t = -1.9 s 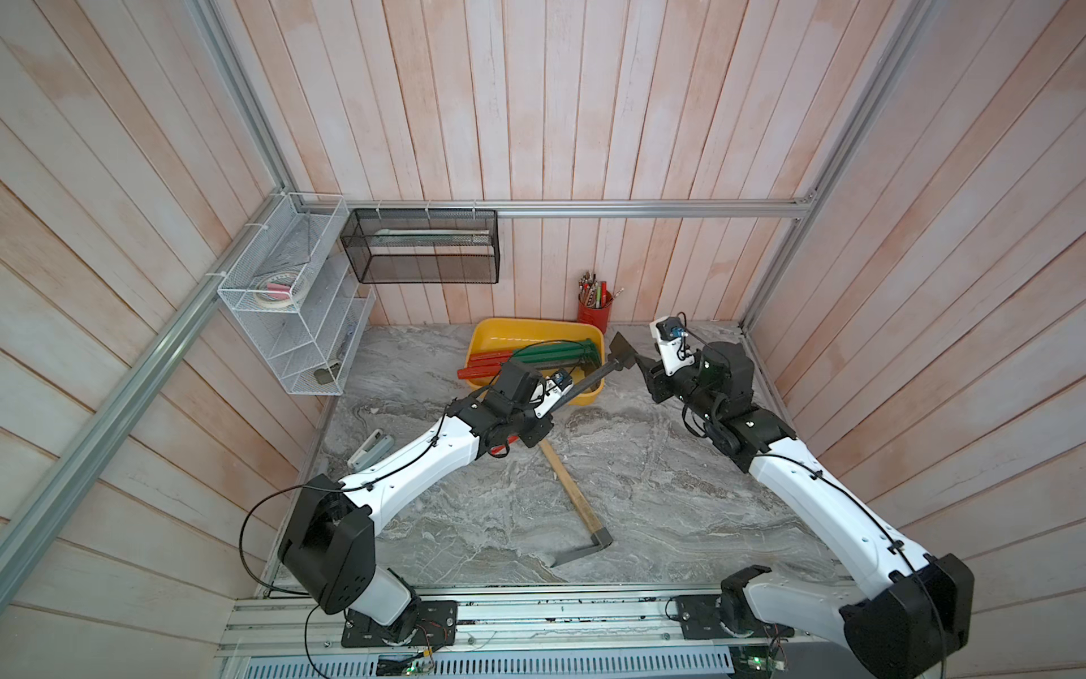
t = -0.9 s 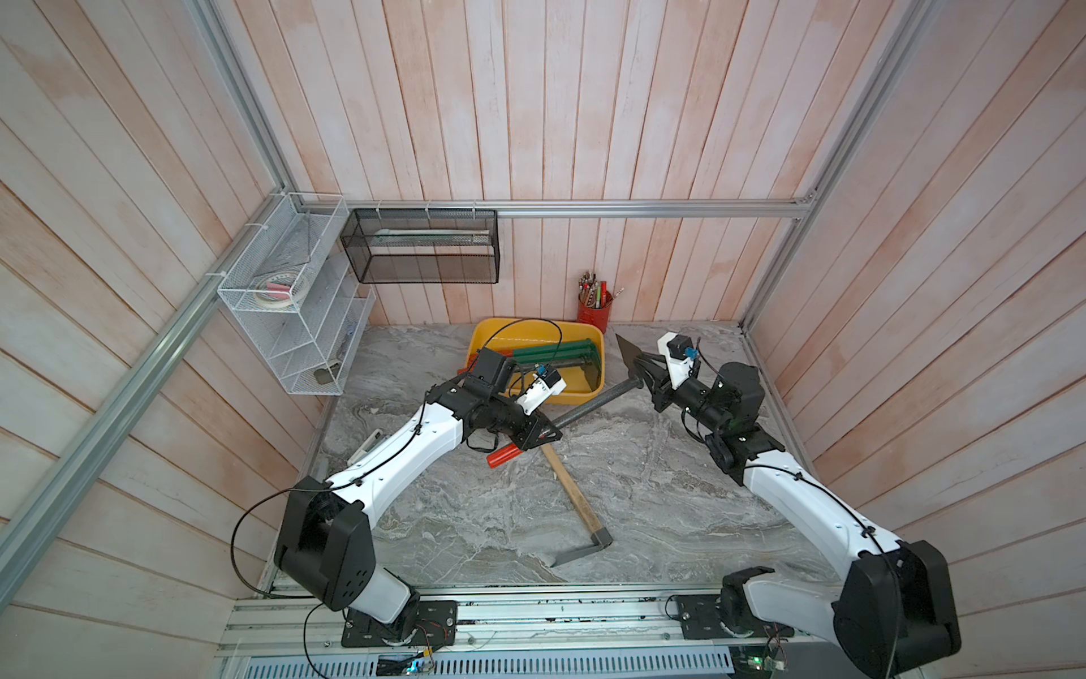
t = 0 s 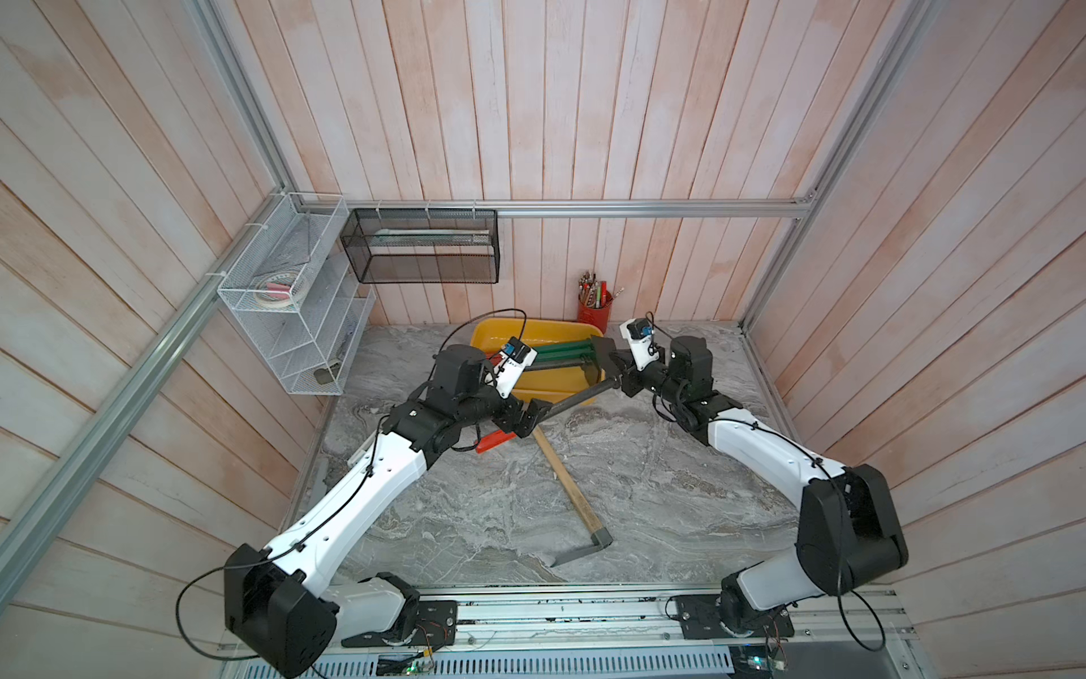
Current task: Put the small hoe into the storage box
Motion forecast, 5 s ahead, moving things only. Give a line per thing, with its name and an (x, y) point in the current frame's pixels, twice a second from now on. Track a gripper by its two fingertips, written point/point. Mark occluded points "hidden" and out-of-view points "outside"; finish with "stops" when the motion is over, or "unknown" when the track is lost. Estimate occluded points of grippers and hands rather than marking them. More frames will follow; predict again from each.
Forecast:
grey hoe with red grip: (551, 404) (539, 383) (529, 370) stops
robot's left gripper: (517, 379)/(550, 406) (471, 351)/(515, 370) (457, 353)/(501, 369) (457, 356)/(501, 371) (462, 359)/(504, 373) (463, 360)/(505, 371) (456, 360)/(498, 369) (452, 361)/(494, 369) (456, 361)/(497, 368) (457, 362)/(498, 368) (469, 365)/(510, 372)
robot's right gripper: (610, 354)/(611, 353) (575, 322)/(576, 322) (578, 339)/(579, 338) (581, 355)/(585, 354) (574, 342)/(588, 338) (546, 353)/(557, 347) (535, 368)/(545, 363) (529, 362)/(538, 358) (546, 365)/(556, 361) (558, 425)/(567, 417) (569, 516)/(582, 515)

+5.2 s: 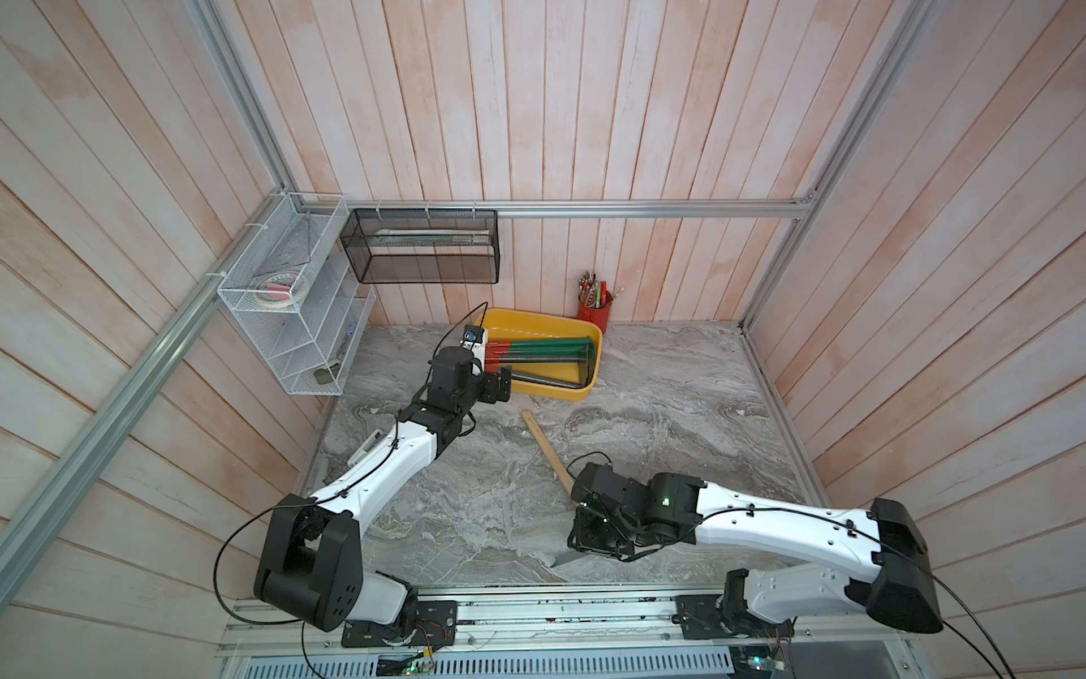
wooden-handled hoe: (568, 487) (568, 487) (562, 487) (554, 476) (547, 460) (544, 439) (572, 386) (572, 384) (572, 385) (568, 387) (560, 382)
robot's left gripper: (468, 362)/(509, 369) (467, 359)/(507, 365) (472, 362)/(511, 368) (476, 364)/(513, 371) (480, 364)/(514, 371) (514, 366)/(530, 374) (531, 376)/(558, 402) (519, 383)/(540, 407) (531, 398)/(537, 407) (531, 403)/(536, 411) (528, 409)/(535, 416)
robot's right gripper: (570, 540)/(585, 543) (563, 551)/(579, 558) (557, 547)/(571, 556) (574, 547)/(586, 555) (587, 528)/(588, 528) (619, 446)/(621, 446) (644, 379)/(645, 379) (644, 375)/(645, 375) (641, 372)/(642, 372) (631, 380)/(641, 377) (636, 359)/(655, 355)

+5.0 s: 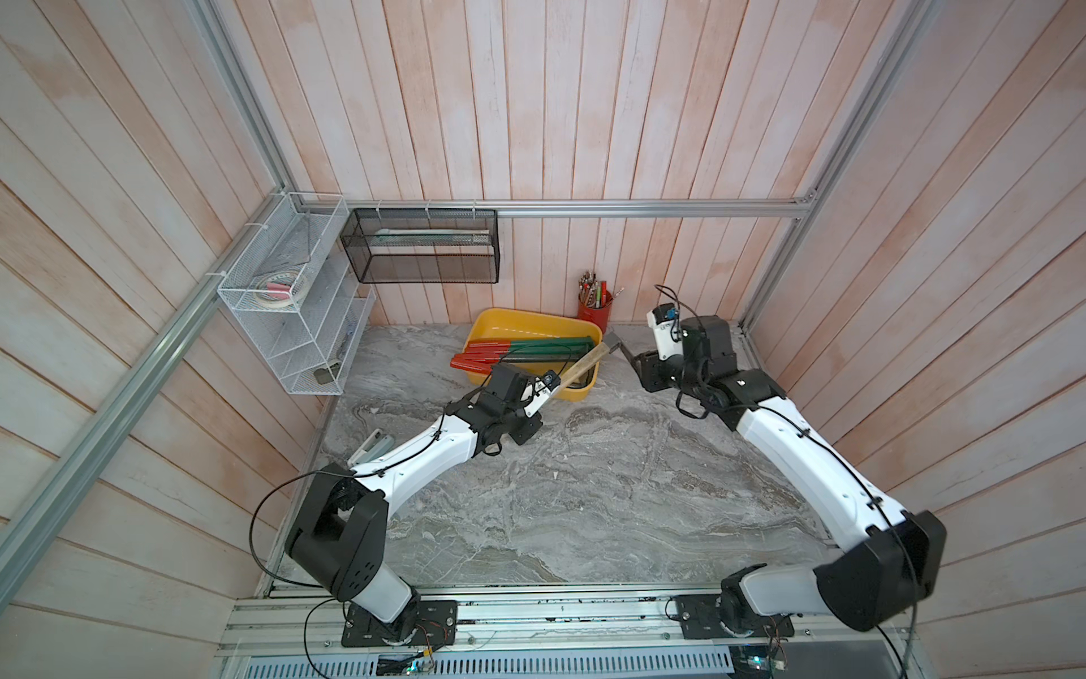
wooden-handled hoe: (560, 382) (557, 377) (557, 384) (557, 388) (552, 382) (558, 390) (555, 402) (557, 404) (558, 409) (558, 408) (548, 381)
robot's left gripper: (530, 408)/(536, 416) (535, 406)/(542, 411) (535, 416)/(541, 422) (539, 418)/(545, 423) (526, 390)/(544, 404) (541, 408)/(546, 414) (534, 421)/(539, 426) (546, 424)/(551, 429) (547, 432)/(551, 436) (549, 430)/(554, 434) (509, 377)/(544, 402)
robot's right gripper: (633, 361)/(651, 357) (645, 383)/(663, 377) (637, 354)/(656, 346) (630, 346)/(634, 344) (626, 336)/(628, 335) (636, 349)/(638, 348) (648, 355)/(668, 347) (635, 353)/(653, 343) (621, 347)/(636, 336) (617, 339)/(618, 338) (607, 340)/(608, 339)

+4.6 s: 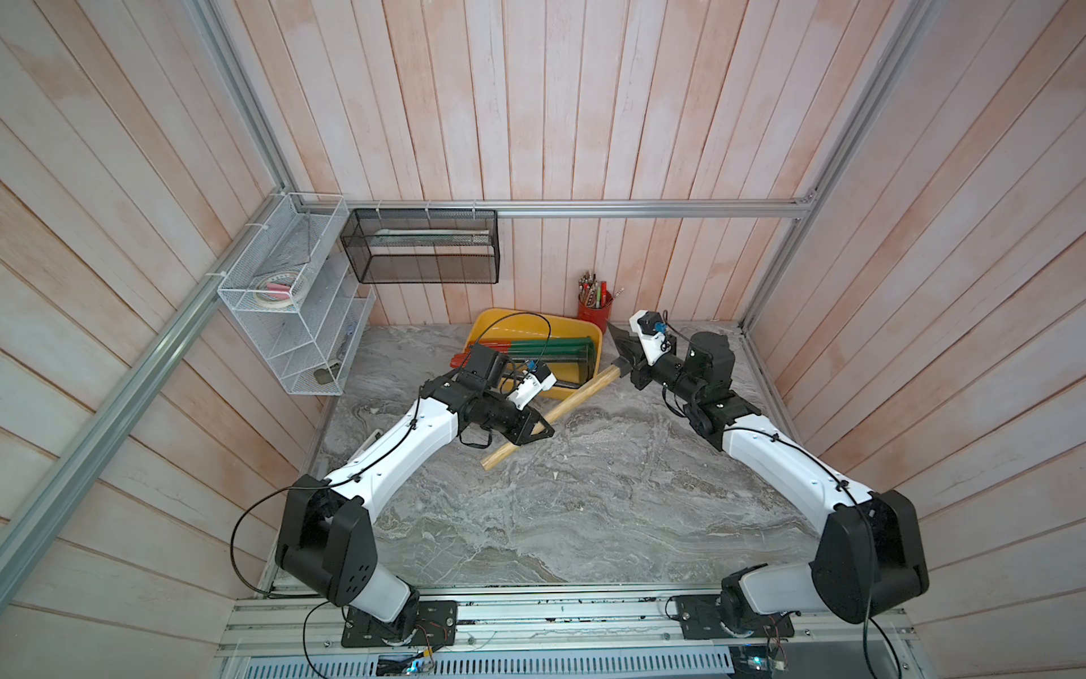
wooden-handled hoe: (558, 407) (546, 375) (518, 354) (514, 360) stops
robot's left gripper: (547, 429)/(553, 433) (494, 366)/(533, 390) (439, 340)/(491, 355) (431, 342)/(483, 355) (432, 347)/(482, 359) (433, 349)/(482, 360) (437, 353)/(484, 362) (433, 358)/(479, 365) (437, 361)/(481, 366) (414, 403)/(457, 400) (390, 426)/(434, 420)
robot's right gripper: (616, 340)/(618, 339) (602, 330)/(603, 330) (571, 320)/(572, 320) (572, 337)/(573, 337) (572, 350)/(576, 350) (569, 317)/(583, 315) (507, 339)/(516, 335) (500, 363)/(507, 359) (535, 369)/(548, 363) (662, 358)/(702, 354) (690, 428)/(732, 432)

